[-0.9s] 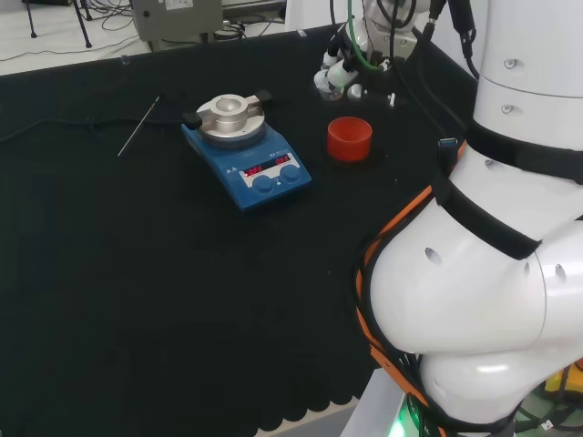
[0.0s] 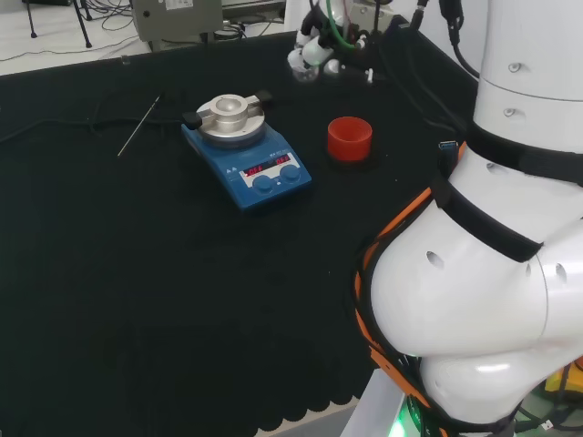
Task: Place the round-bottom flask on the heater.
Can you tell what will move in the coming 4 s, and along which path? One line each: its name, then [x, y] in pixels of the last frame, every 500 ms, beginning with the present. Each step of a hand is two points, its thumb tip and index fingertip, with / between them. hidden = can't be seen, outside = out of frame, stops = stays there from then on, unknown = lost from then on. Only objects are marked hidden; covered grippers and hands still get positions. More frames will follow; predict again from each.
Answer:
round-bottom glass flask: [303, 67] [268, 69] [248, 75] [238, 80] [230, 89] [229, 98] [229, 101] stops
five-fingered robot hand: [293, 62]/[301, 50] [258, 62]/[265, 50] [238, 67]/[245, 56] [228, 73]/[234, 60] [220, 80]/[226, 68] [218, 88]/[224, 75] [218, 91]/[224, 78] [220, 90]/[225, 75] [224, 88]/[226, 71]

